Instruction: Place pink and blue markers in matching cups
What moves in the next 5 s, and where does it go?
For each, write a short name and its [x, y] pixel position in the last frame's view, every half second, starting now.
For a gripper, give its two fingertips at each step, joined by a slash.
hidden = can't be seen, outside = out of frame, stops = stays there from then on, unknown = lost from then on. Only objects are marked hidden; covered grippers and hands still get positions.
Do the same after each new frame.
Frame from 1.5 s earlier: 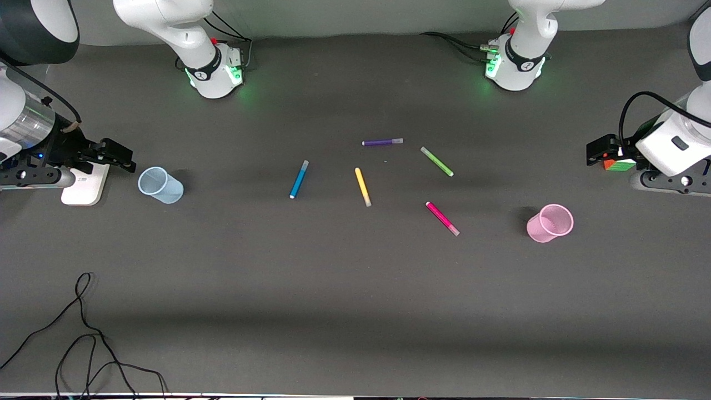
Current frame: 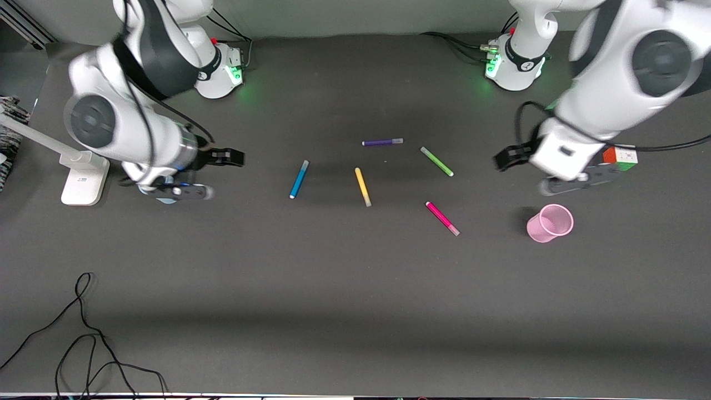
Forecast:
blue marker: [299, 180] [299, 180] [299, 180] [299, 180] [298, 179] [292, 179] [276, 180] [236, 183] [200, 185] [165, 187] [137, 189]
pink marker: [442, 219] [442, 219] [442, 219] [442, 219] hidden hidden hidden hidden hidden hidden [566, 193]
robot's left gripper: [502, 168]/[541, 158] [444, 182]/[476, 163] [432, 196]/[460, 179] [423, 212]/[448, 196] [424, 214]/[445, 201] [429, 211]/[440, 204] [433, 211]/[437, 208] [453, 214]/[457, 211] [528, 186]/[534, 184] [583, 168]/[590, 168] [567, 178]/[572, 178]
robot's right gripper: [204, 162]/[239, 163] [257, 171]/[286, 178] [274, 184]/[300, 192] [281, 183]/[301, 190] [290, 187]/[295, 188] [290, 189]/[295, 191] [272, 188]/[277, 190] [226, 192]/[232, 193] [183, 183]/[190, 183] [125, 181]/[132, 181] [130, 195]/[136, 195]

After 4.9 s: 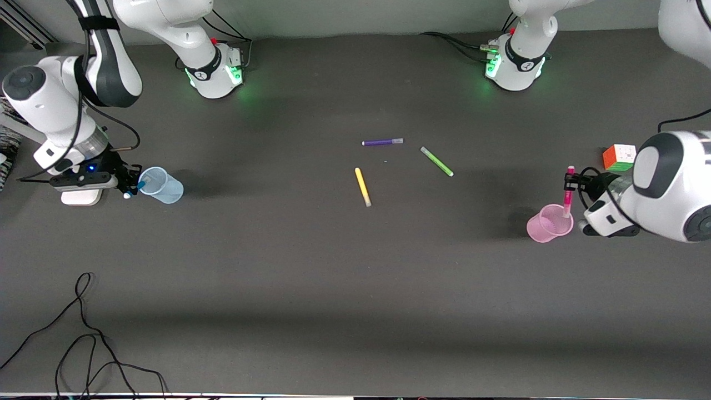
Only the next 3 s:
blue marker: [136, 189] [146, 190] [154, 188] stops
pink marker: [568, 191] [560, 204] [553, 216] stops
robot's left gripper: [568, 177]/[573, 177] [560, 189]/[565, 189] [554, 195]/[569, 196] [572, 196]/[609, 197] [597, 175]/[641, 179] [595, 162]/[640, 166] [598, 156]/[644, 161]
robot's right gripper: [129, 193]/[135, 193] [138, 195]/[144, 195] [134, 190]/[154, 190] [123, 195]/[154, 194] [96, 197]/[133, 194] [81, 170]/[123, 164] [89, 160]/[129, 154]

